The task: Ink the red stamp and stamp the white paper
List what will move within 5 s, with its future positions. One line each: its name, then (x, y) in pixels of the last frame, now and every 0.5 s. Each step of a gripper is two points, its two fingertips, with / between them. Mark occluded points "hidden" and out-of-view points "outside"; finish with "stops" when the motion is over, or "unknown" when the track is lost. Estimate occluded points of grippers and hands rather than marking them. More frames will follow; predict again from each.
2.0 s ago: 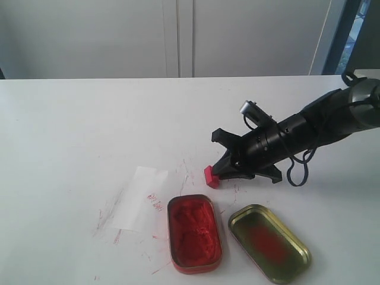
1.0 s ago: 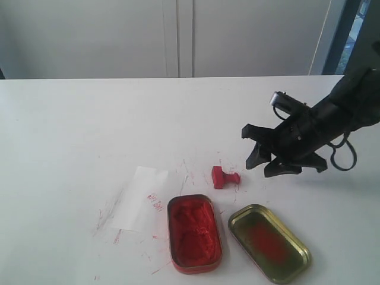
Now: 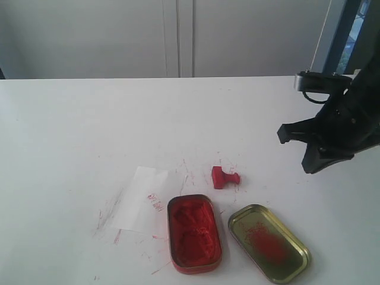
robot's right gripper: (301, 172)/(302, 172) (347, 182)/(347, 182) (343, 183)/(343, 183) (375, 195)/(375, 195) outside outside outside outside outside outside outside

